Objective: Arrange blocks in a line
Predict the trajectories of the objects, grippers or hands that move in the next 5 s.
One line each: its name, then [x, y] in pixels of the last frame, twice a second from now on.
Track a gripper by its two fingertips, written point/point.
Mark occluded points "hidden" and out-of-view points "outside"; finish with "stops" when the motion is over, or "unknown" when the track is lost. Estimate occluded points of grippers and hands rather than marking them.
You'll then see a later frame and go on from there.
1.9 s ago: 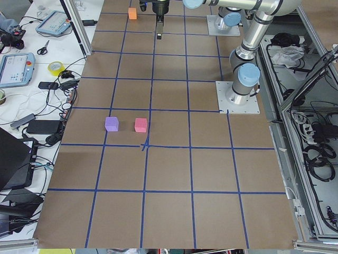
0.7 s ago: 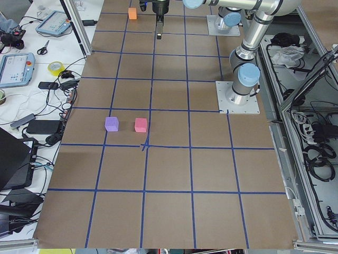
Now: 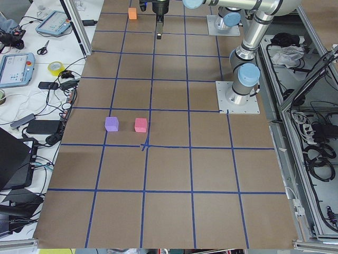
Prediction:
orange block: [133, 13] [133, 13] [133, 13] [133, 13] [133, 13] [133, 13] [133, 13] [133, 15] [132, 18] [132, 22] [132, 29]
robot's right gripper: outside outside outside [140, 4]/outside [136, 11]/[135, 5] [135, 15]/[134, 9] [135, 17]/[134, 10] [134, 16]/[134, 12] [132, 11]/[132, 7] [132, 20]/[133, 15] [134, 34]/[136, 30]

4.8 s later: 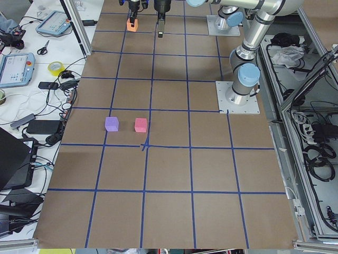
orange block: [132, 25] [133, 39] [131, 46] [130, 51] stops
robot's left gripper: [160, 38]/[160, 27] [160, 38]/[160, 27] [160, 38]/[160, 27] [161, 38]/[161, 27] [160, 38]/[161, 27] [161, 38]/[161, 27] [161, 38]/[161, 27] [161, 39]/[161, 28] [163, 41]/[163, 31] [156, 38]/[155, 25] [139, 41]/[139, 29]
robot's right gripper: [134, 31]/[136, 26] [134, 43]/[135, 39] [134, 51]/[135, 46] [132, 55]/[132, 50] [131, 56]/[132, 51] [131, 57]/[132, 52] [132, 50]/[133, 42] [134, 29]/[135, 21] [142, 1]/outside outside outside

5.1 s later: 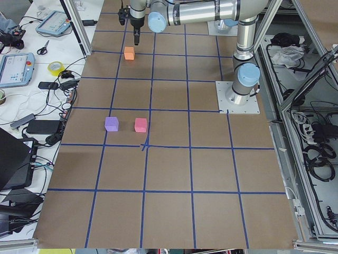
orange block: [129, 53] [129, 53] [129, 53] [129, 53] [128, 53] [127, 53] [125, 62] [125, 80] [124, 98] [124, 110] [125, 114]
robot's left gripper: [137, 44]/[137, 32] [132, 51]/[132, 40] [128, 53]/[129, 44] [128, 56]/[129, 47] [128, 58]/[129, 50] [126, 55]/[128, 49] [120, 65]/[121, 59] [119, 90]/[120, 83] [122, 109]/[124, 101] [121, 117]/[123, 109] [122, 122]/[125, 114]

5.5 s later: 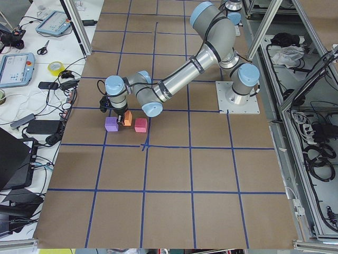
orange block: [125, 118] [126, 119] [126, 121] [127, 122] stops
robot's left gripper: [124, 125]/[126, 116] [125, 128]/[126, 119] [125, 127]/[126, 118] [125, 127]/[127, 119] [125, 128]/[127, 120] [125, 129]/[127, 120] [127, 132]/[128, 123] [126, 131]/[128, 123] [127, 130]/[128, 122] [127, 130]/[129, 121] [125, 120]/[128, 109]

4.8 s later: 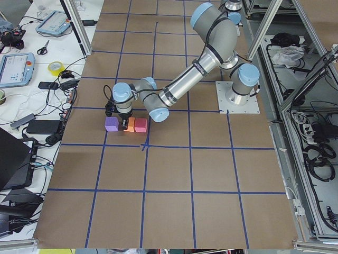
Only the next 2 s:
robot's left gripper: [126, 126]/[128, 115] [127, 101]/[130, 89] [136, 69]/[138, 57] [147, 46]/[149, 35] [156, 37]/[157, 26]

